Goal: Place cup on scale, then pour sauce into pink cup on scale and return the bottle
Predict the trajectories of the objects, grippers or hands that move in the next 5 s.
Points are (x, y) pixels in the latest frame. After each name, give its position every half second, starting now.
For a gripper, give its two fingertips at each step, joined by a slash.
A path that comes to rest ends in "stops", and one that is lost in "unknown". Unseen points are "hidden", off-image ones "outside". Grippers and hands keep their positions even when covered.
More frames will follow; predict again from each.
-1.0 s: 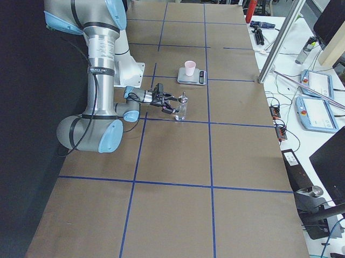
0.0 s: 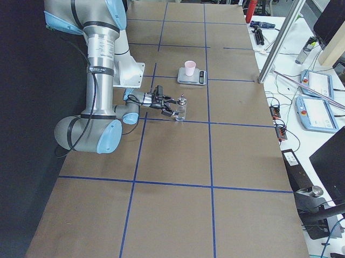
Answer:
robot's right gripper: (178, 103)/(179, 113) (175, 105)/(176, 114) (167, 104)/(169, 115) (167, 110)/(169, 122) (178, 120)/(180, 132) (199, 128)/(202, 140) (216, 132)/(220, 146) (225, 135)/(231, 151) (207, 154)/(211, 171) (191, 165)/(193, 183) (191, 164)/(193, 183)

